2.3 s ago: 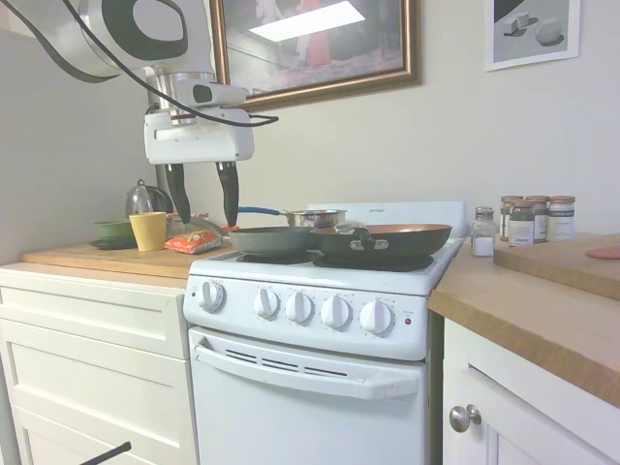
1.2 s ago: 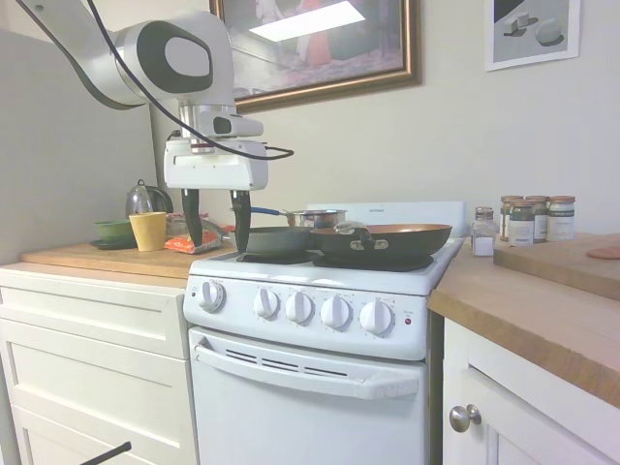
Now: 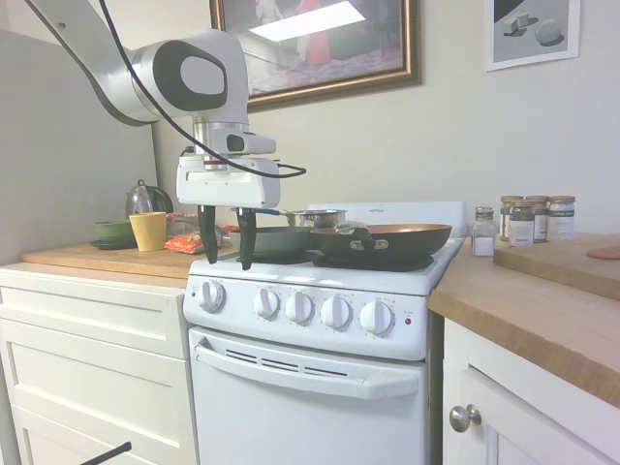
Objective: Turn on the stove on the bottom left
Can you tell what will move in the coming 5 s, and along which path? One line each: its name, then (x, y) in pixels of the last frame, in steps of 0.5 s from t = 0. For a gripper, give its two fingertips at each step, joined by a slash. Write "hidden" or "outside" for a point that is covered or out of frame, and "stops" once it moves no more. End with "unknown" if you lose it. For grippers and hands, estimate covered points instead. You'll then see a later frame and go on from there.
gripper: (242, 263)/(216, 258) (236, 259)/(224, 257) (232, 262)/(232, 262) (238, 279)/(238, 279) (244, 287)/(244, 287) (249, 289)/(249, 289) (252, 288)/(252, 288) (253, 291)/(253, 291) (262, 288)/(262, 288) stops

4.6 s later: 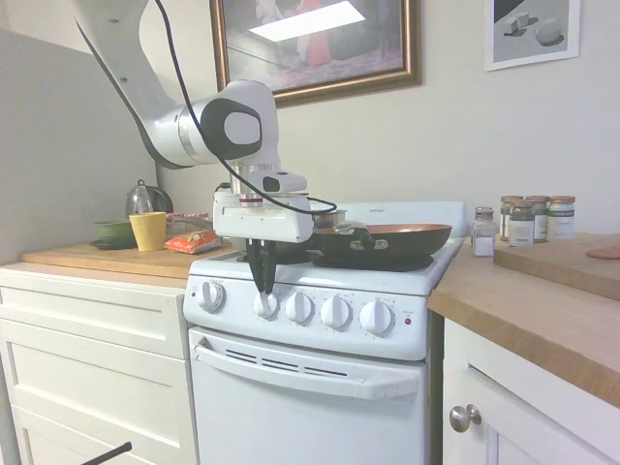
gripper: (263, 288)/(263, 288) (262, 289)/(262, 289) (256, 291)/(256, 291) (257, 293)/(257, 293) (255, 297)/(255, 297) (255, 305)/(255, 305) (255, 307)/(255, 307) (257, 308)/(257, 308) (253, 312)/(253, 312) (239, 305)/(239, 305) (217, 302)/(217, 302)

